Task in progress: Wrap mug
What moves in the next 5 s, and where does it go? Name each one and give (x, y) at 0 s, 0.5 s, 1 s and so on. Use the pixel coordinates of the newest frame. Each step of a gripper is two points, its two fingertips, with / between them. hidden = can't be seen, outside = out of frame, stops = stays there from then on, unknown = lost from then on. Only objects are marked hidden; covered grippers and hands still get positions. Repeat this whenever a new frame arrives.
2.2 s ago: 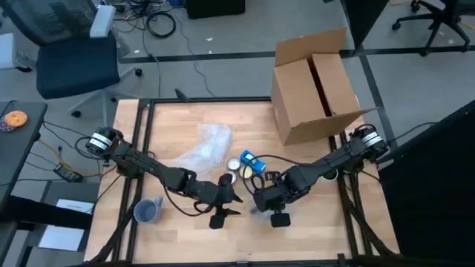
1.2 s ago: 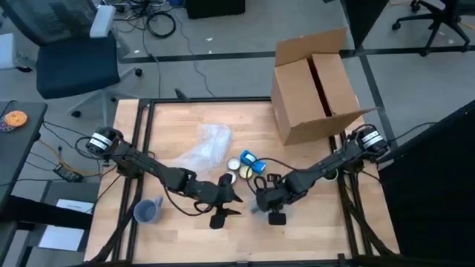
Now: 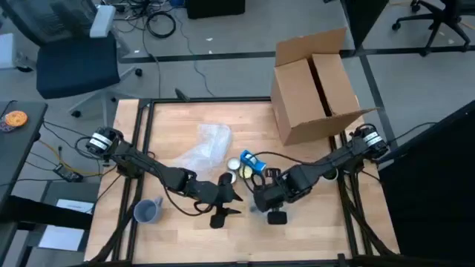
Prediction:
bubble-wrapped mug: (268, 207) (268, 208) (268, 208) (266, 208) (264, 208) (257, 204) (244, 149) (263, 94) (281, 89) (289, 109) (297, 128)
cardboard box: (312, 93) (312, 93) (312, 93) (312, 93) (312, 93) (312, 93) (312, 93) (312, 93) (309, 99) (303, 108) (297, 118)
left gripper: (241, 212)/(243, 200) (241, 212)/(243, 200) (241, 212)/(243, 200) (235, 213)/(237, 200) (229, 213)/(231, 199) (223, 213)/(226, 198) (219, 218)/(221, 203) (227, 216)/(228, 203) (235, 211)/(235, 199) (236, 209)/(236, 197) (237, 207)/(237, 195)
right gripper: (254, 211)/(252, 204) (259, 215)/(255, 205) (259, 214)/(255, 206) (257, 213)/(254, 206) (256, 212)/(253, 207) (252, 208)/(250, 204) (243, 157)/(244, 154) (262, 101)/(263, 98) (279, 93)/(280, 90) (285, 107)/(286, 104) (291, 120)/(292, 117)

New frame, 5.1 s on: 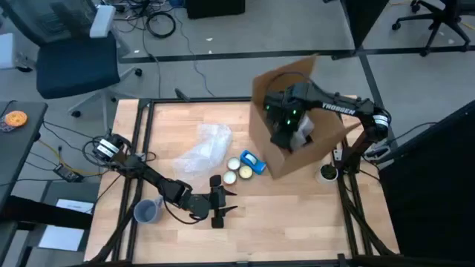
bubble-wrapped mug: (298, 132) (299, 132) (299, 133) (298, 134) (292, 138) (285, 142) (283, 148) hidden hidden hidden hidden
cardboard box: (296, 120) (297, 116) (299, 112) (296, 113) (282, 127) (278, 127) (278, 129) (279, 130) stops
blue tape dispenser: (253, 162) (252, 163) (251, 164) (250, 166) (248, 168) (248, 168) (247, 169) (244, 170) (242, 171) stops
white candle tin: (234, 164) (233, 164) (233, 164) (232, 165) (231, 165) (228, 167) (228, 167) stops
white candle tin: (229, 177) (229, 178) (228, 178) (226, 179) (223, 180) (222, 180) stops
yellow candle tin: (246, 172) (244, 174) (242, 175) (240, 177) (237, 180) (237, 180) (236, 181) (234, 183) (232, 185) stops
right gripper: (292, 123)/(293, 120) (293, 124)/(294, 121) (294, 125)/(295, 122) (292, 127)/(294, 124) (281, 133)/(283, 130) (275, 138)/(277, 134) (274, 143)/(275, 135) (274, 139)/(275, 130) (273, 135)/(275, 124) (276, 159)/(279, 148) (281, 201)/(286, 191)

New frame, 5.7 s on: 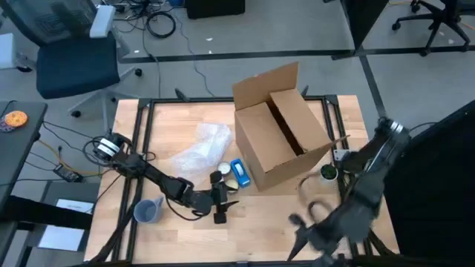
cardboard box: (281, 131) (281, 131) (282, 127) (283, 115) (284, 103) (284, 96) stops
left gripper: (239, 201)/(237, 189) (238, 197)/(235, 185) (236, 195)/(233, 184) (233, 197)/(230, 186) (230, 198)/(226, 187) (225, 201)/(222, 190) (220, 205)/(217, 194) (199, 218)/(199, 206) (173, 225)/(176, 213) (176, 212)/(181, 200) (176, 170)/(179, 157)
right gripper: (288, 260)/(295, 251) (266, 251)/(266, 240) (250, 235)/(247, 224) (243, 212)/(240, 200) (236, 188)/(234, 177) (236, 181)/(234, 170) (243, 200)/(240, 189) (245, 213)/(242, 203) (241, 216)/(239, 208) (239, 216)/(239, 209) (241, 222)/(241, 215)

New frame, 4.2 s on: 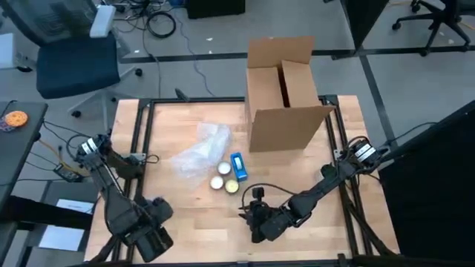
left gripper: (163, 225)/(168, 213) (185, 203)/(189, 191) (171, 166)/(174, 153) (159, 197)/(166, 187) (150, 216)/(160, 207) (150, 214)/(159, 206) (151, 213)/(159, 206) (153, 212)/(158, 207) (161, 210)/(164, 207) (190, 206)/(192, 203) (220, 202)/(221, 198)
right gripper: (239, 215)/(238, 208) (239, 217)/(239, 210) (242, 222)/(242, 216) (241, 218)/(241, 212) (242, 217)/(242, 211) (243, 218)/(242, 212) (243, 218)/(243, 212) (243, 219)/(243, 213) (244, 220)/(244, 213) stops

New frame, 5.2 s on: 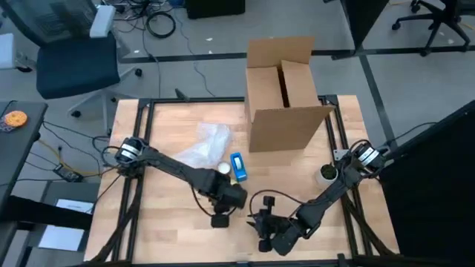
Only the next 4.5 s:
left gripper: (232, 200)/(232, 197) (229, 202)/(230, 199) (228, 205)/(230, 199) (221, 205)/(225, 195) (211, 200)/(216, 188) (199, 192)/(204, 180) (196, 183)/(200, 174) (199, 175)/(201, 170) (196, 164)/(197, 161) (194, 169)/(196, 165)

